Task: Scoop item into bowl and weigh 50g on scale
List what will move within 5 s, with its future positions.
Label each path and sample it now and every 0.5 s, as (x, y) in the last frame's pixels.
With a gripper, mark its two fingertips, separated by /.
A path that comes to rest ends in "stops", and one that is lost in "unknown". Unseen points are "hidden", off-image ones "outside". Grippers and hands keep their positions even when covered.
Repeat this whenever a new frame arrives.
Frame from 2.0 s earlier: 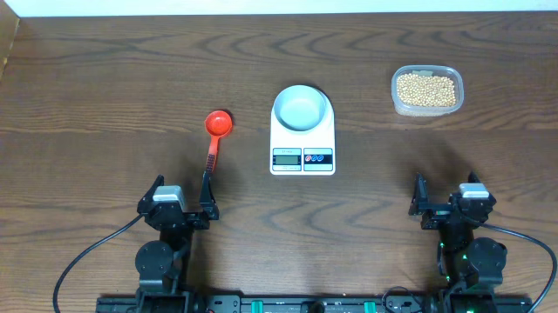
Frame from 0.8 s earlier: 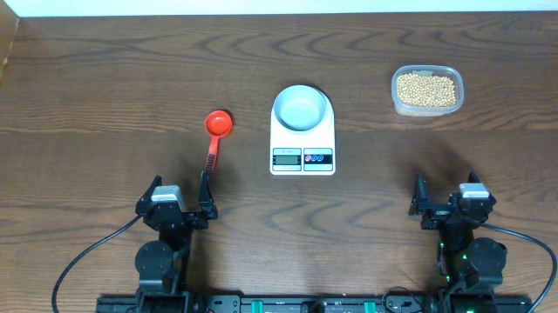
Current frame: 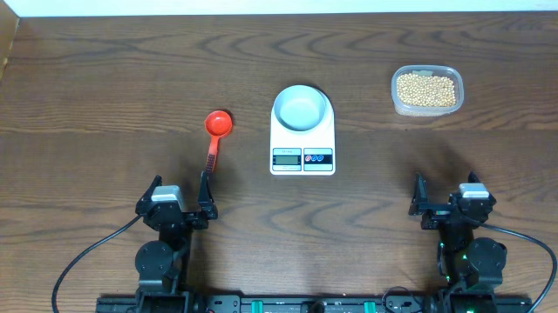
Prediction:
robot's left gripper: (161, 177)/(204, 175) (161, 177)/(204, 175) (161, 177)/(204, 175) (161, 177)/(204, 175) (161, 177)/(204, 175) (161, 177)/(204, 175) (161, 177)/(204, 175) (161, 177)/(204, 175) (161, 177)/(204, 175) (163, 181)/(204, 178) (161, 158)/(203, 155)

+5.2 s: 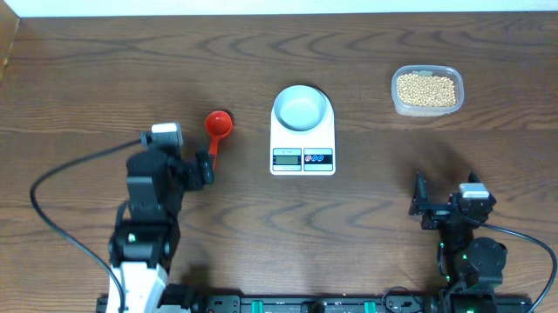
robot's left gripper: (160, 147)/(202, 144) (158, 102)/(203, 102) (166, 89)/(207, 91) (175, 102)/(213, 106) (183, 119)/(219, 122) (186, 125)/(220, 128) stops

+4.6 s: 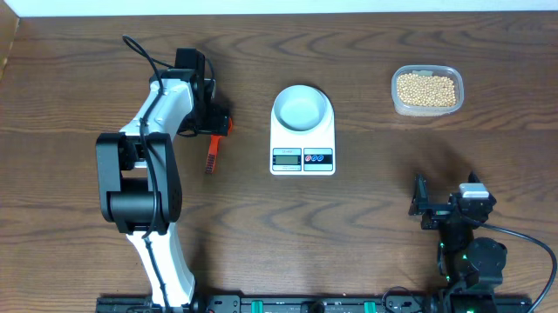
red measuring scoop: (216, 136) (216, 136) (214, 137) (212, 139) (211, 141) (211, 140) (207, 130) (201, 116) (202, 121) (205, 134) (207, 145)
robot's left gripper: (187, 127)/(221, 130) (191, 128)/(217, 130) (198, 128)/(211, 129) (201, 128)/(208, 129) (204, 129)/(205, 129) (204, 129)/(205, 129) (198, 116)/(199, 116) (185, 98)/(187, 97) (184, 117)/(185, 116) (183, 150)/(184, 149) (187, 159)/(188, 157)

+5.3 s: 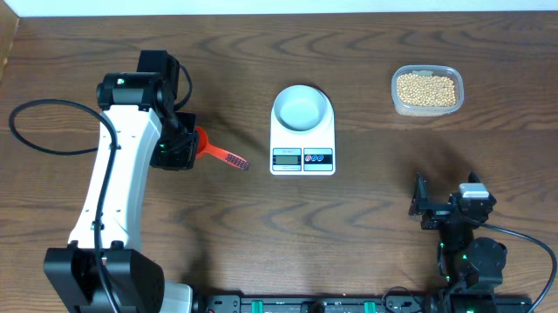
red measuring scoop: (208, 147) (208, 147) (209, 147) (212, 146) (214, 145) (230, 141) (250, 135) (269, 133) (287, 133) (291, 133) (292, 134)
robot's left gripper: (190, 158)/(190, 157) (190, 158)/(190, 157) (190, 158)/(190, 157) (190, 158)/(190, 157) (196, 157)/(196, 155) (212, 146)/(212, 145) (231, 142)/(231, 141) (256, 147)/(256, 146) (273, 146)/(273, 144) stops
robot's right gripper: (419, 175)/(467, 174) (422, 175)/(471, 175) (420, 171)/(471, 170) (408, 172)/(447, 168) (396, 150)/(424, 146) (382, 113)/(388, 125) (330, 126)/(336, 139) (313, 135)/(321, 147) (311, 135)/(319, 146) (306, 139)/(313, 148) (303, 144)/(311, 149)

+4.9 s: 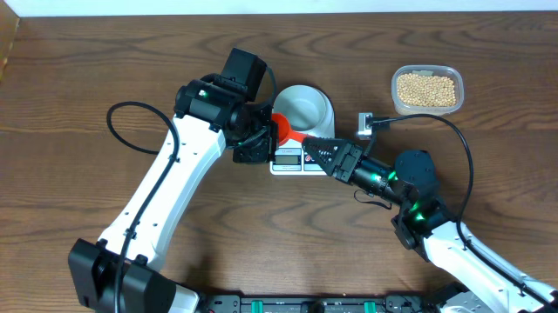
red measuring scoop: (291, 133) (299, 137) (299, 137) (299, 137) (301, 136) (305, 137) stops
robot's left gripper: (276, 146)/(276, 145) (283, 150)/(283, 149) (283, 150)/(283, 149) (283, 150)/(283, 149) (284, 150)/(284, 148) (288, 150)/(288, 149) stops

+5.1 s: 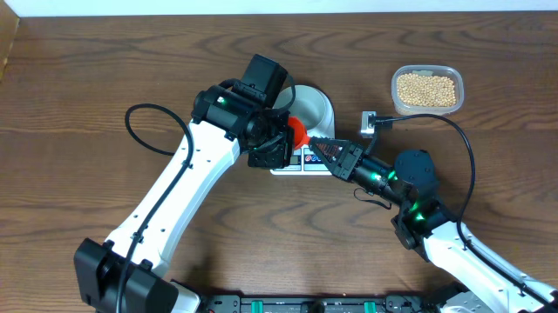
red measuring scoop: (309, 138) (309, 139) (314, 136) (321, 130) (321, 118) (342, 108) hidden hidden hidden hidden hidden
robot's left gripper: (292, 151)/(292, 149) (289, 168)/(294, 132) (274, 159)/(281, 122) (214, 136)/(229, 100) (195, 129)/(222, 104) (192, 127)/(225, 114) (184, 126)/(219, 115) (193, 123)/(209, 119) (201, 131)/(203, 131) (248, 140)/(249, 140) (290, 158)/(291, 159)
robot's right gripper: (311, 142)/(311, 142) (311, 144)/(311, 144) (314, 142)/(314, 142) (325, 132)/(325, 132) (322, 117)/(322, 117) (341, 106)/(341, 106) (401, 107)/(401, 107) (428, 115)/(428, 115) (438, 114)/(438, 114) (437, 111)/(437, 111) (435, 110)/(435, 110)

